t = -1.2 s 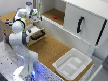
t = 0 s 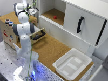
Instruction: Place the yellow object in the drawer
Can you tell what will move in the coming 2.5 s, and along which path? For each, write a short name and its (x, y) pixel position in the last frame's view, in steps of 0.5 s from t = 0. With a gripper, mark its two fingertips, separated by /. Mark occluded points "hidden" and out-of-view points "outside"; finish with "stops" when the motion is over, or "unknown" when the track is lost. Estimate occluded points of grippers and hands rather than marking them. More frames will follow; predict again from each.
gripper: (29, 15)/(24, 18) (28, 16)/(24, 19) (27, 17)/(24, 20) (27, 18)/(25, 19) (30, 17)/(28, 18) (33, 19)/(31, 20)

